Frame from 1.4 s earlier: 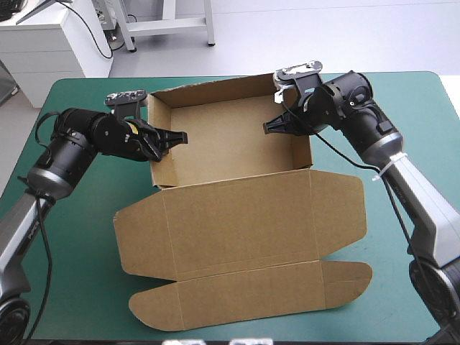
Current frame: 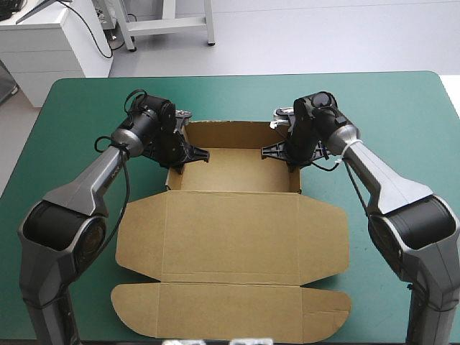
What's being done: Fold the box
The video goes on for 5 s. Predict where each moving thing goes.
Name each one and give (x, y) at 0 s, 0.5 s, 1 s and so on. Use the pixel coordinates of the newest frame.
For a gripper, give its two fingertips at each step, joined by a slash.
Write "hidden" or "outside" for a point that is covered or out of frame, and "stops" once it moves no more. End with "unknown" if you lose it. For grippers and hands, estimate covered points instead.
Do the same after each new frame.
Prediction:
brown cardboard box: (231, 237) (235, 238) (239, 237) (241, 236) (241, 236) (241, 236) (254, 231) (304, 216) (375, 202) (394, 208) (394, 208)
left gripper: (176, 172)/(180, 172) (175, 174)/(189, 176) (175, 155)/(195, 157) (160, 149)/(181, 152) (131, 162)/(151, 168) (105, 199)/(126, 206) (89, 256)/(112, 260) (79, 282)/(104, 285) (78, 284)/(103, 287) stops
right gripper: (290, 170)/(295, 170) (290, 169)/(303, 167) (286, 154)/(305, 152) (285, 148)/(304, 146) (288, 156)/(304, 153) (291, 163)/(301, 160) (303, 161)/(308, 159) (360, 152)/(365, 152) (439, 147)/(444, 147) outside outside

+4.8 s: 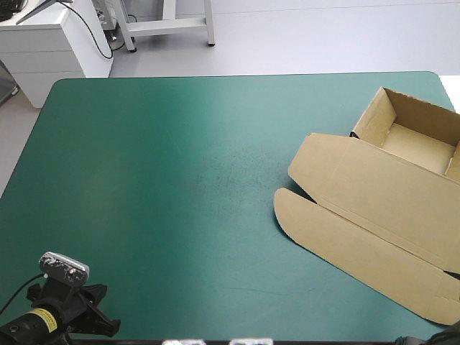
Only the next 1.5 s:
right gripper: outside outside (408, 253)/(433, 252) (404, 283)/(430, 281)

